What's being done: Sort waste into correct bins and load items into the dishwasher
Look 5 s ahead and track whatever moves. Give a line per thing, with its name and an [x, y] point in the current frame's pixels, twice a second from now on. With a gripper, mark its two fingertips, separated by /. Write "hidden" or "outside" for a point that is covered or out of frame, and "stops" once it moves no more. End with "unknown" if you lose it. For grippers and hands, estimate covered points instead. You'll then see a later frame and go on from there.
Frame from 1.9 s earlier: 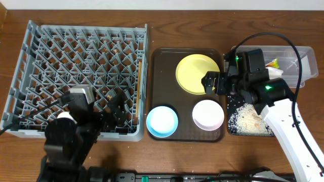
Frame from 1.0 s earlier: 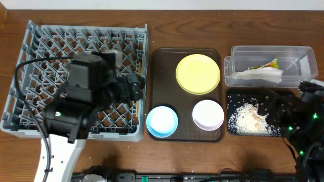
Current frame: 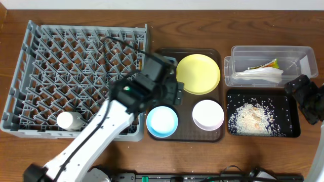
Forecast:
pale pink bowl: [208, 115] [208, 115] [207, 115] [194, 104] [135, 52] [112, 34] [119, 40] [125, 46] [129, 52] [130, 56] [132, 60]
robot's left gripper: [161, 87]/[183, 91] [188, 102]/[200, 106] [194, 112]/[195, 112] [179, 100]/[180, 100] [108, 38]/[109, 38] [99, 38]/[100, 38] [110, 42]/[111, 42] [112, 47]/[115, 49] [125, 49]/[132, 52] [136, 53]/[147, 58] [150, 76]/[159, 78]

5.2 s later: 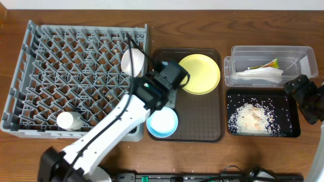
light blue bowl: [162, 121] [169, 121] [187, 123] [189, 124] [190, 123] [163, 109] [105, 83] [112, 83] [120, 86] [123, 90] [127, 97]
robot's left gripper: [161, 96]/[162, 96] [181, 120]/[182, 120] [197, 119]/[201, 120] [164, 114]/[178, 117] [177, 121]/[177, 121] [149, 97]/[150, 97] [91, 83]/[92, 83] [101, 81]/[102, 81] [111, 88]/[112, 88] [114, 99]/[117, 100] [116, 104]/[129, 106]

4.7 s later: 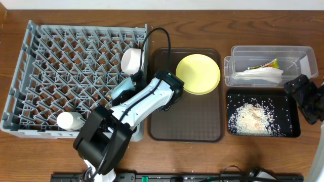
light blue bowl: [124, 92] [130, 100] hidden hidden [129, 101] stops
yellow plate: [198, 74] [198, 74] [198, 74] [198, 74] [198, 74] [197, 75] [193, 79] [184, 78] [172, 78] [159, 87] [113, 83]
robot's left gripper: [113, 103]/[121, 105] [120, 102]/[139, 103] [126, 89]/[152, 87] [71, 93]/[100, 82] [90, 85]/[116, 77] [103, 83]/[128, 81] [103, 87]/[128, 85] [113, 82]/[136, 81] [129, 77]/[149, 76] [144, 78]/[146, 78] [82, 72]/[86, 71]
robot's right gripper: [285, 84]/[301, 106] [285, 84]/[301, 106] [285, 84]/[301, 106] [287, 78]/[299, 100] [227, 88]/[236, 95] [202, 92]/[211, 98] [205, 94]/[205, 94] [211, 74]/[211, 74] [200, 73]/[200, 73] [184, 77]/[189, 75] [196, 79]/[220, 74]

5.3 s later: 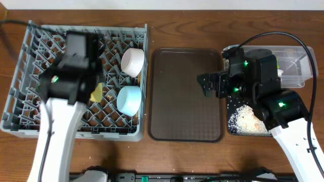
yellow plate: [89, 80] hidden hidden hidden hidden hidden [118, 78] stops
robot's left gripper: [79, 67]/[83, 67] [105, 61]/[108, 62] [108, 59]/[111, 60] [105, 62]/[107, 63] [107, 66]/[110, 68] [104, 67]/[119, 73] [105, 65]/[127, 72] [98, 77]/[126, 81] [73, 99]/[108, 104] [73, 114]/[108, 119] [72, 131]/[106, 136]
robot's right gripper: [198, 78]/[222, 73] [199, 78]/[223, 74] [199, 81]/[223, 77] [199, 82]/[224, 79] [199, 82]/[224, 79] [199, 83]/[224, 79] [199, 83]/[224, 79] [202, 82]/[227, 78] [209, 85]/[235, 77] [212, 90]/[240, 78] [231, 104]/[261, 96]

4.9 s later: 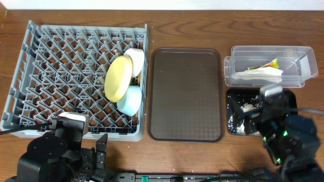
robot's left gripper: [72, 130]/[106, 136] [72, 131]/[106, 137] [72, 131]/[106, 136] [72, 131]/[106, 136] [72, 131]/[106, 136] [70, 128]/[104, 131] [63, 91]/[96, 86] [76, 92]/[105, 89] [84, 99]/[110, 97] [89, 105]/[115, 103] [90, 105]/[115, 103]
robot's right gripper: [231, 101]/[261, 92] [230, 111]/[258, 105] [225, 107]/[253, 102] stops

